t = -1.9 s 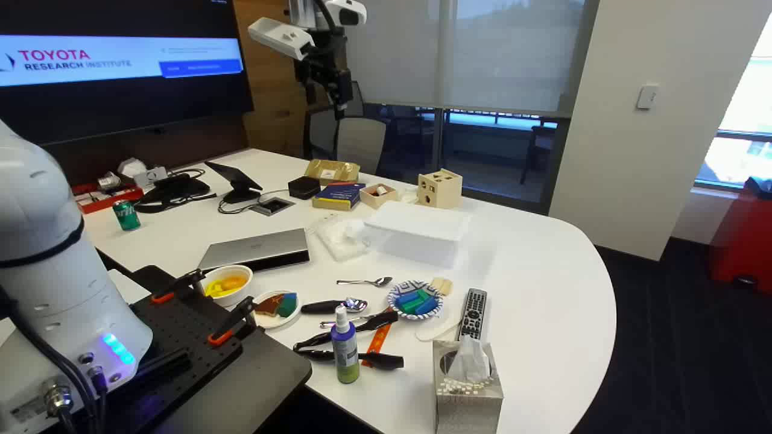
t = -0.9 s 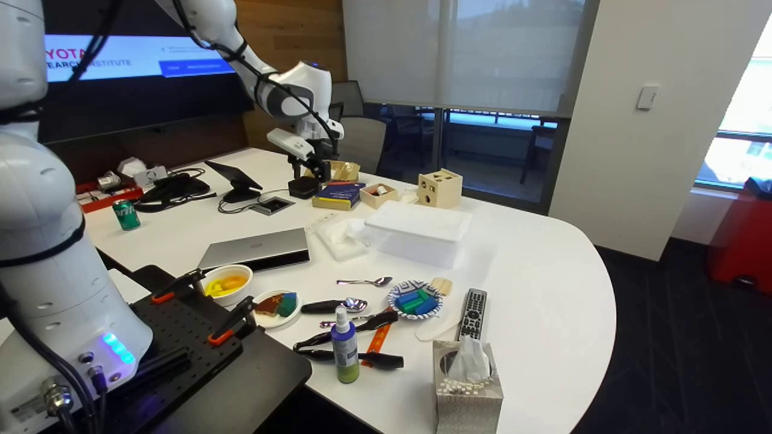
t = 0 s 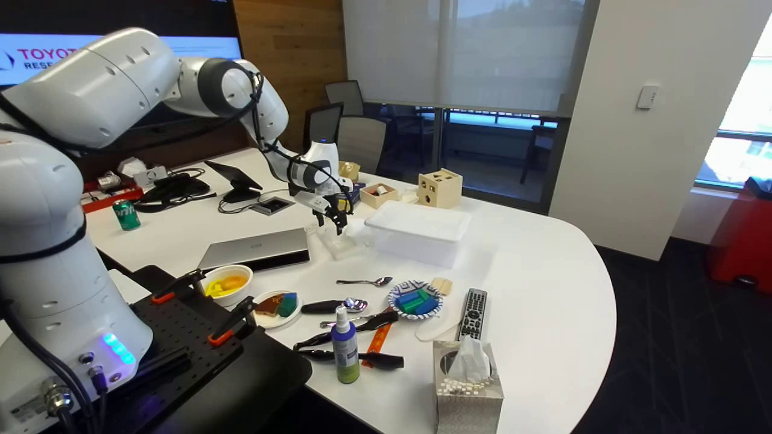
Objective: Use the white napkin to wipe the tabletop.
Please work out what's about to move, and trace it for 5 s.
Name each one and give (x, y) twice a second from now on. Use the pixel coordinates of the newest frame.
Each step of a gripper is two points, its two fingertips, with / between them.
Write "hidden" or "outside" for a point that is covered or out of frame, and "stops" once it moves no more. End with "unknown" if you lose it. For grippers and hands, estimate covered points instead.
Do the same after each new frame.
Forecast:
white napkin: (341, 229) (341, 229) (341, 229) (341, 229) (340, 224) (335, 236) (330, 258) (327, 282) (332, 285) (343, 287) (358, 285)
gripper: (340, 233)/(323, 225) (347, 232)/(333, 227) (344, 229)/(340, 228) (341, 223)/(340, 222) (336, 213)/(336, 213) (327, 228)/(326, 228) (315, 268)/(315, 268) (312, 282)/(312, 282) (314, 284)/(314, 284) (336, 294)/(337, 294) (356, 280)/(357, 280)

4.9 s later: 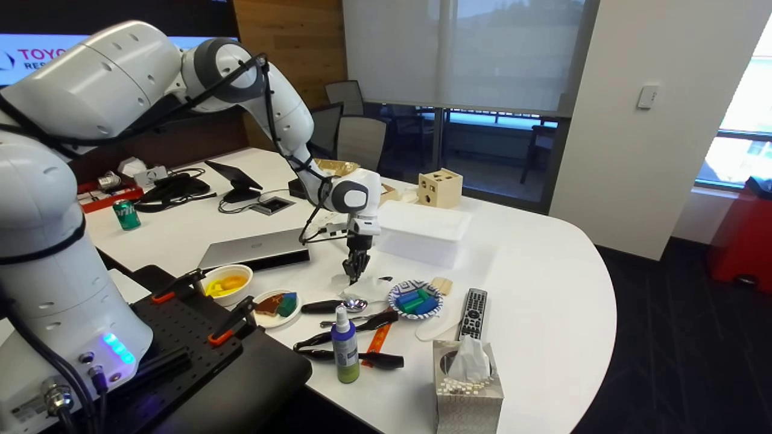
white napkin: (359, 288) (355, 277) (346, 279) (347, 282) (352, 282) (340, 264) (334, 272) (346, 279) (353, 273) (350, 270) (345, 273)
gripper: (354, 287)/(355, 287) (348, 271)/(348, 271) (340, 275)/(340, 275) (351, 288)/(351, 288) (349, 278)/(349, 278) (335, 260)/(335, 259) (321, 268)/(321, 268) (337, 284)/(337, 284) (346, 267)/(346, 267) (332, 249)/(332, 249) (313, 264)/(313, 264)

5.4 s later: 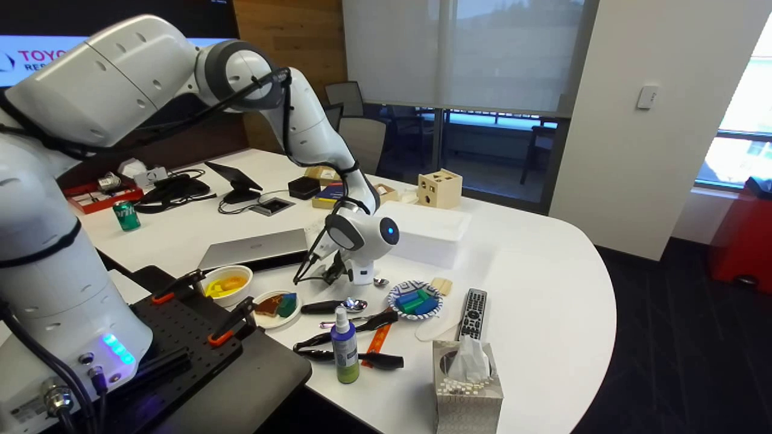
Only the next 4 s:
white napkin: (340, 276) (353, 262) (346, 229) (342, 211) (336, 220) (335, 229) stops
gripper: (326, 277)/(326, 277) (340, 252)/(340, 252) (336, 211)/(336, 210) (331, 192)/(331, 192) (328, 205)/(328, 205) (333, 217)/(328, 207) (342, 218)/(331, 201) (350, 212)/(338, 196) (354, 202)/(343, 189)

